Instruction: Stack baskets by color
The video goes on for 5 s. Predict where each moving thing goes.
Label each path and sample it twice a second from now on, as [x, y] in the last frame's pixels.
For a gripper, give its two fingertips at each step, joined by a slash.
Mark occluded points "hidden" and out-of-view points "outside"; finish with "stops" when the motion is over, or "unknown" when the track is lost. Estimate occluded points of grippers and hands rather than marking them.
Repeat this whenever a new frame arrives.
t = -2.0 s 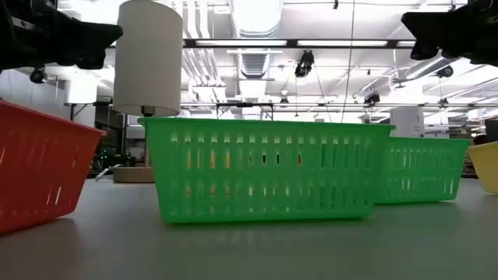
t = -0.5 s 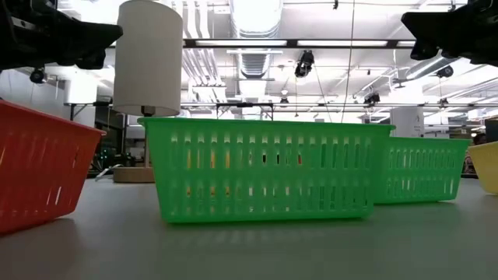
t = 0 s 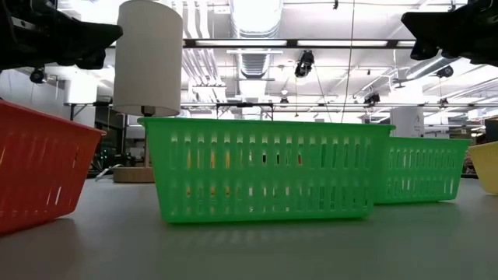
robot's left gripper: [127, 46]/[127, 46] [127, 46]/[127, 46] [127, 46]/[127, 46] [123, 21]/[123, 21] outside outside outside outside outside stops
robot's right gripper: [396, 34]/[395, 34] [396, 34]/[396, 34] [396, 34]/[396, 34] [396, 34]/[396, 34] [395, 37]/[395, 37] [386, 35]/[386, 35] [376, 21]/[376, 21] [347, 26]/[347, 26] [321, 56]/[321, 56] [349, 83]/[349, 83] [327, 107]/[338, 113]

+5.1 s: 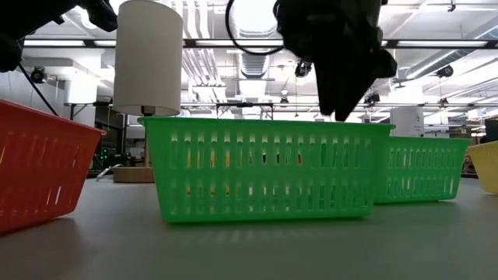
green plastic basket: [391, 170] [391, 170] [391, 170] [394, 170] [394, 170] [393, 170] [385, 163] [381, 136] [352, 95] [343, 98] [356, 133]
robot's right gripper: [325, 117]/[338, 122] [309, 139]/[322, 142] [310, 145]/[322, 147] [313, 149]/[322, 149] [313, 149]/[321, 150] [314, 157]/[324, 157] [318, 163]/[319, 163] [340, 127]/[340, 127] [336, 81]/[336, 81] [327, 87]/[327, 87] [344, 128]/[344, 128]

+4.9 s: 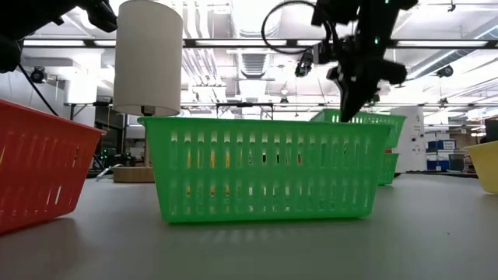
green plastic basket: [356, 131] [353, 143] [354, 161] stops
robot's left gripper: outside outside outside outside outside outside outside outside outside outside [331, 2]/[331, 2]
robot's right gripper: [342, 122]/[342, 122] [335, 134]/[335, 134] [340, 130]/[338, 128] [324, 78]/[324, 78] [368, 18]/[368, 18] outside [398, 11]/[398, 11] [400, 1]/[400, 1] outside outside outside

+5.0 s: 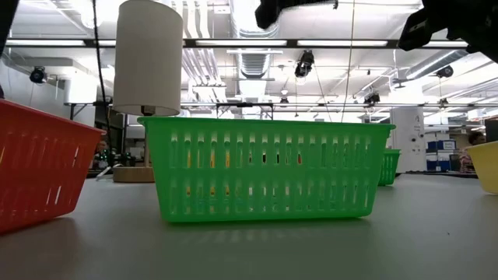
robot's left gripper: [331, 2]/[331, 2] [332, 49]/[332, 49] [306, 87]/[306, 87] [303, 115]/[303, 115] [298, 119]/[298, 119] [296, 121]/[297, 122] [297, 112]/[299, 112] [303, 61]/[304, 60] outside outside outside
robot's right gripper: outside outside outside outside outside outside outside [376, 39]/[376, 39] [345, 50]/[345, 50] [322, 62]/[322, 64] [323, 69]/[325, 75]

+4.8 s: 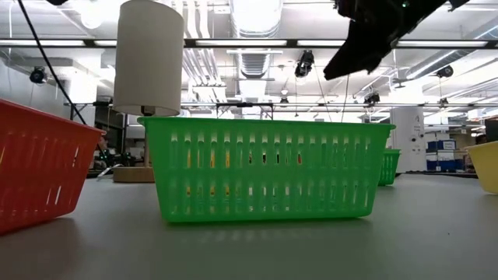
red plastic basket: [300, 164] [300, 164] [300, 164] [300, 164] [300, 164] [296, 156] [274, 124] [231, 119] [218, 148] [216, 162] [216, 164]
robot's right gripper: [324, 72]/[326, 76] [304, 85]/[308, 89] [289, 114]/[295, 117] [293, 148]/[296, 147] [292, 163]/[294, 161] [291, 152]/[292, 152] [263, 115]/[263, 115] [216, 93]/[216, 93] [204, 129]/[204, 129] [206, 123]/[208, 121] [249, 80]/[249, 81]

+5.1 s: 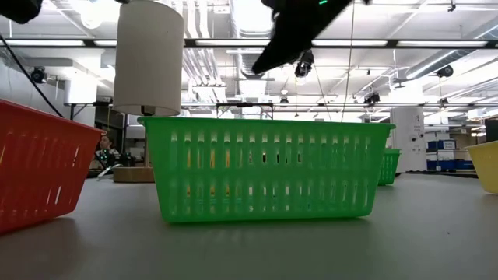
yellow plastic basket: [207, 171] [207, 171] [207, 171] [207, 171] [207, 171] [207, 171] [207, 115] [106, 73] [33, 63] [10, 87] hidden
robot's left gripper: outside [215, 18]/[216, 13] [212, 77]/[213, 72] [198, 119]/[194, 115] [227, 154]/[222, 156] [223, 161]/[222, 162] [224, 104]/[224, 104] [139, 41]/[139, 41] outside outside outside
robot's right gripper: [255, 71]/[255, 72] [302, 41]/[302, 41] [331, 10]/[331, 10] outside [351, 3]/[351, 3] outside [341, 0]/[341, 0] [341, 2]/[340, 2] [341, 9]/[341, 9] [342, 12]/[342, 12] [343, 12]/[343, 12]

